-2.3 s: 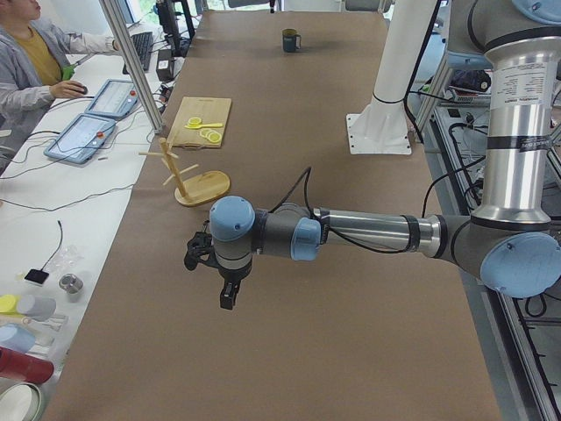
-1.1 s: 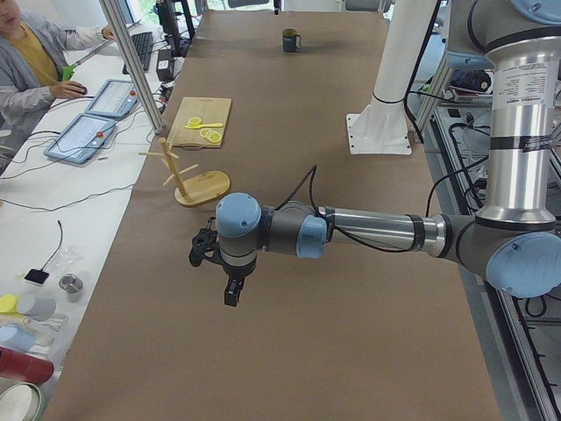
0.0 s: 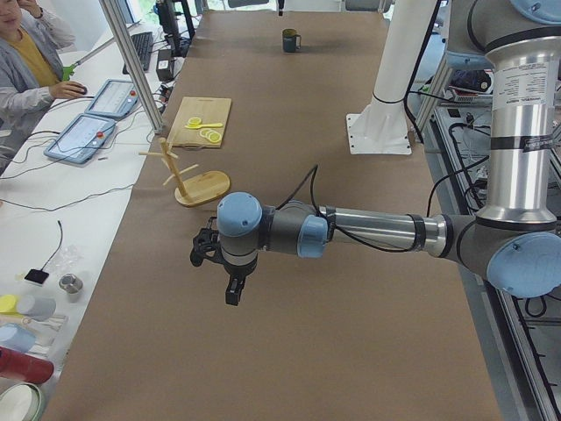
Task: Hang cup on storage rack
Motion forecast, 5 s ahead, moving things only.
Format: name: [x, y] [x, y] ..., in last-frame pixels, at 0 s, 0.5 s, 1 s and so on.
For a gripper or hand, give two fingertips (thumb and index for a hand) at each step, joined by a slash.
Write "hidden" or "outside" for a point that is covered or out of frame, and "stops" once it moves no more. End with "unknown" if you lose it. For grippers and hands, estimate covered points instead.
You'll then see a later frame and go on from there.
dark blue mug with yellow interior: [290, 40] [290, 40] [290, 40] [290, 40] [288, 40] [286, 39] [282, 47] [276, 59] [282, 84] [289, 110] [292, 115]
hand on the right: [24, 8]/[18, 2] [45, 20]/[44, 15] [67, 32]/[69, 28] [88, 44]/[94, 40] [96, 48]/[103, 44] stops
robot's right gripper: [283, 17]/[283, 11] [288, 26]/[287, 20] [291, 31]/[289, 25] [291, 34]/[290, 29] [288, 33]/[288, 33] [284, 32]/[284, 31] [276, 33]/[276, 33] [279, 60]/[279, 59] [287, 85]/[287, 85] [290, 102]/[290, 102] [295, 109]/[295, 108]

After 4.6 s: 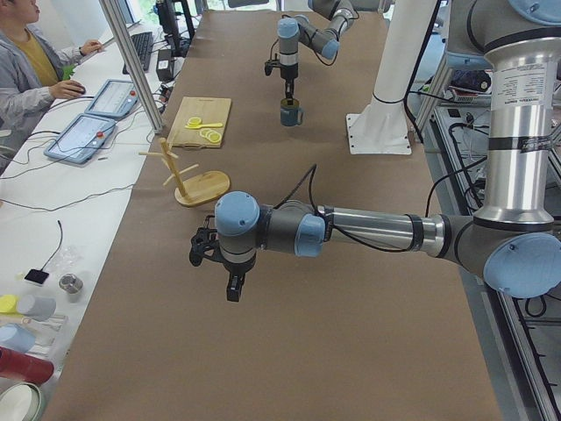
hand on the right: [97, 48]/[104, 46] [97, 48]/[104, 46] [97, 48]/[104, 46] [96, 48]/[103, 46] [96, 48]/[102, 45] [101, 46]/[108, 43] [115, 42]/[123, 39] [125, 39]/[135, 36] stops
robot's left gripper: [236, 295]/[244, 264] [236, 294]/[244, 263] [236, 294]/[244, 263] [236, 281]/[244, 250] [222, 254]/[236, 225] [211, 223]/[228, 197] [207, 188]/[228, 168] [210, 159]/[231, 141] [226, 135]/[245, 119] [249, 129]/[267, 114] [271, 125]/[288, 112]
robot's right gripper: [291, 104]/[291, 103] [295, 109]/[295, 109] [296, 111]/[296, 110] [294, 107]/[295, 102] [282, 87]/[286, 79] [279, 80]/[283, 74] [276, 72]/[281, 65] [273, 63]/[277, 56] [271, 58]/[274, 50] [271, 52]/[273, 43] [268, 40]/[269, 31]

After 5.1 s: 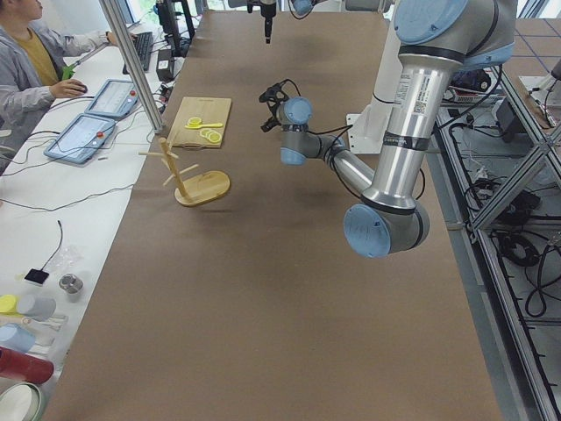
robot's left gripper: [276, 126]/[292, 113] [287, 127]/[302, 114] [299, 126]/[313, 113] [303, 131]/[316, 118] [302, 127]/[316, 115] [300, 126]/[313, 115] [297, 126]/[310, 115] [297, 126]/[309, 116] [299, 123]/[306, 117] [302, 117]/[305, 115] [302, 113]/[305, 110]
robot's right gripper: [268, 37]/[268, 29] [267, 34]/[267, 26] [266, 33]/[266, 25] [266, 33]/[266, 25] [266, 33]/[266, 25] [266, 33]/[266, 25] [266, 33]/[266, 25] [266, 33]/[266, 24] [265, 29]/[265, 20] stops

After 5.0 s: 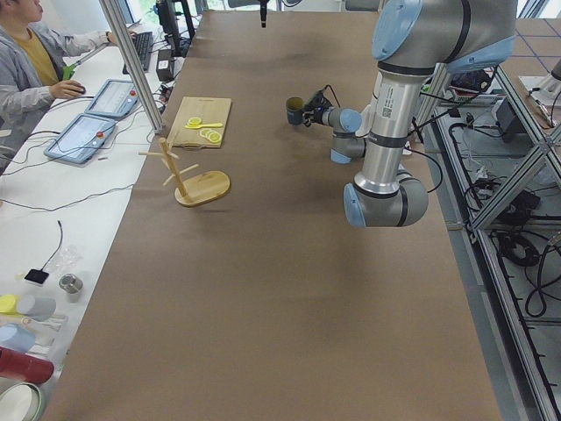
dark blue mug with yellow interior: [295, 111] [284, 109] [267, 108] [248, 108] [223, 116] [213, 115] [203, 115] [192, 116] [184, 118] [180, 123] [178, 126]
robot's left gripper: [302, 113]/[305, 110] [285, 110]/[288, 107] [268, 110]/[270, 106] [253, 113]/[254, 108] [234, 118]/[234, 112] [221, 113]/[219, 108] [209, 117]/[205, 113] [194, 120]/[189, 117] [191, 123]/[186, 121] [188, 129]/[183, 127] [184, 134]/[178, 132]

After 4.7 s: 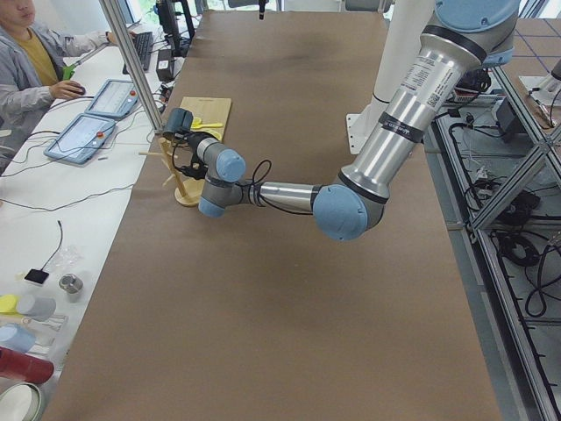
dark blue mug with yellow interior: [178, 125] [177, 127] [177, 130] [178, 134] [181, 138] stops
robot's left gripper: [185, 131]/[180, 129] [183, 135]/[178, 134] [182, 139]/[177, 138] [183, 140]/[178, 139] [185, 142]/[178, 141] [188, 141]/[177, 138] [198, 139]/[183, 135] [204, 143]/[192, 135] [207, 157]/[200, 143] [209, 171]/[207, 153] [206, 188]/[211, 170]

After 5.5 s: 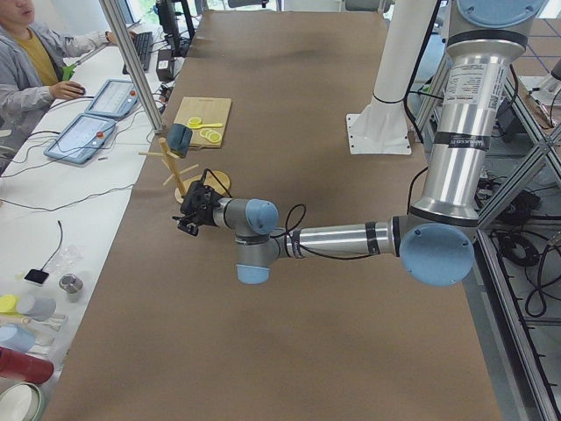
hand on the left: [78, 87]/[84, 89] [78, 87]/[84, 89] [77, 87]/[83, 89] [77, 87]/[83, 89] [77, 87]/[83, 89] [77, 88]/[83, 89] [77, 88]/[83, 89] [77, 88]/[83, 89] [60, 70]/[62, 69] [31, 41]/[28, 36] [11, 22]/[4, 13]
hand on the right: [127, 39]/[137, 36] [119, 36]/[127, 32] [111, 32]/[118, 28] [102, 31]/[109, 30] [93, 31]/[103, 38] [88, 35]/[98, 43] [87, 43]/[95, 45] [86, 52]/[92, 47] outside outside outside
robot's left gripper: [178, 215]/[186, 196] [174, 230]/[182, 211] [190, 236]/[198, 216] [213, 252]/[221, 232] [228, 266]/[233, 244] [238, 275]/[242, 253] [244, 279]/[248, 258] [245, 278]/[249, 257] [242, 288]/[248, 266] [243, 289]/[248, 267] [249, 284]/[254, 262]
robot's right gripper: [264, 7]/outside [265, 7]/outside [266, 6]/outside [268, 4]/outside [271, 2]/outside outside outside [276, 2]/outside stops

